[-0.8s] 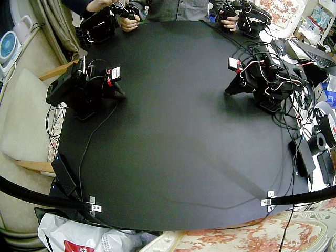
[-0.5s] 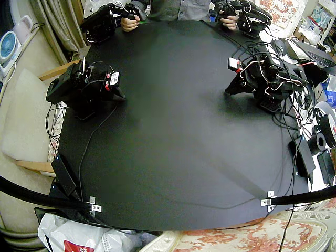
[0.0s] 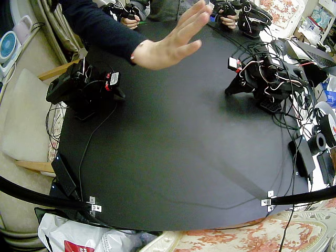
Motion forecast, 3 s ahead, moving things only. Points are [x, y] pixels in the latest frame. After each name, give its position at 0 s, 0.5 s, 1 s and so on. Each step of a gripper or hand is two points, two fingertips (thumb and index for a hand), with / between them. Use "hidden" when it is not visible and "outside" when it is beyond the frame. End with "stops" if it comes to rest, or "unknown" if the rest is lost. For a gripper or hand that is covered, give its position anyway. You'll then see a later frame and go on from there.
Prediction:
right gripper: [226, 93]/[225, 91] [220, 55]/[220, 53] [192, 56]/[193, 53] [216, 39]/[217, 37] [230, 51]/[230, 49] [228, 86]/[227, 84] [228, 88]/[227, 86]
hand with navy sleeve: [211, 7]/[204, 2] [188, 13]/[186, 1] [197, 15]/[197, 1] outside outside outside [303, 37]/[311, 43]
operator hand on the right: [219, 12]/[227, 17] outside outside outside [222, 6]/[230, 8] [220, 12]/[227, 17] outside

